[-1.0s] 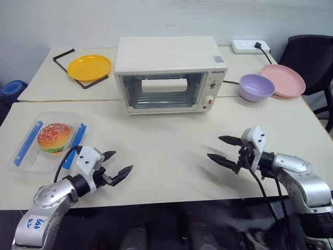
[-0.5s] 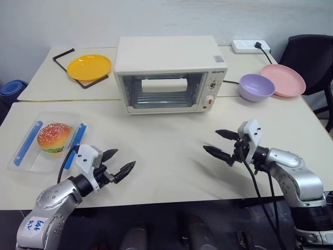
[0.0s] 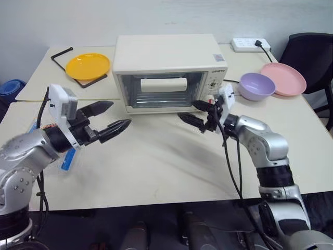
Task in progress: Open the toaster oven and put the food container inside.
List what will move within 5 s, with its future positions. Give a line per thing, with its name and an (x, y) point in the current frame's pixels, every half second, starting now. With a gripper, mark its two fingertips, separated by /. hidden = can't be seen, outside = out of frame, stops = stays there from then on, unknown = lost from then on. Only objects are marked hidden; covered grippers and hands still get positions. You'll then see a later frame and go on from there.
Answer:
glass toaster oven door with white handle: (163, 91) (163, 91) (162, 97) (162, 107) (163, 109) (163, 128) stops
clear food container with blue clips: (49, 143) (49, 143) (49, 143) (49, 143) (49, 143) (49, 143) (49, 143) (49, 143) (52, 143) (58, 145) (64, 146)
toy hamburger with sesame bun: (55, 137) hidden (55, 137) (55, 137) (55, 137) (55, 137) (55, 137) (56, 136) (61, 137) (69, 140) (77, 144)
left gripper: (114, 103)/(132, 120) (113, 98)/(131, 118) (98, 66)/(120, 81) (126, 90)/(128, 93) (128, 96)/(130, 98) (126, 132)/(128, 133) (116, 134)/(118, 135) (55, 156)/(73, 151) (29, 165)/(49, 156) (32, 158)/(45, 156) (36, 152)/(41, 155)
right gripper: (191, 103)/(177, 114) (183, 85)/(170, 99) (182, 97)/(170, 113) (181, 110)/(169, 127) (189, 118)/(178, 135) (209, 119)/(201, 141) (194, 111)/(191, 133) (183, 110)/(184, 133) (181, 113)/(182, 135) (186, 114)/(187, 135) (192, 115)/(191, 134)

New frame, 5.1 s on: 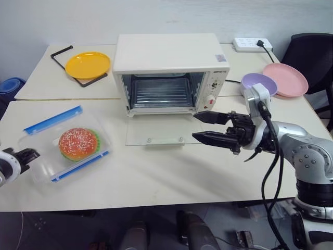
glass toaster oven door with white handle: (165, 130) (165, 130) (166, 130) (168, 130) (168, 130) (168, 130) (168, 130) (166, 130) (165, 130) (164, 115) (163, 101)
clear food container with blue clips: (66, 146) (111, 130) (146, 121) (154, 124) (155, 124) (160, 118) (169, 104) (166, 98) (163, 93) stops
toy hamburger with sesame bun: (79, 144) (120, 129) (153, 122) (161, 124) (161, 124) (167, 119) (177, 105) (173, 98) (169, 92) (169, 90) (168, 87)
left gripper: (36, 151)/(40, 155) (83, 118)/(85, 121) (122, 106)/(124, 108) (127, 99)/(130, 102) (119, 110)/(123, 112) (128, 131)/(130, 134) (144, 120)/(146, 122) (118, 115)/(122, 123) (92, 108)/(99, 126) (90, 105)/(99, 124) (87, 101)/(98, 123)
right gripper: (193, 115)/(192, 134) (205, 122)/(200, 141) (214, 123)/(206, 142) (213, 125)/(205, 141) (196, 136)/(193, 146) (179, 142)/(178, 144) (179, 125)/(178, 127) (192, 141)/(192, 142) (203, 156)/(203, 157) (215, 140)/(213, 145) (226, 125)/(223, 133)

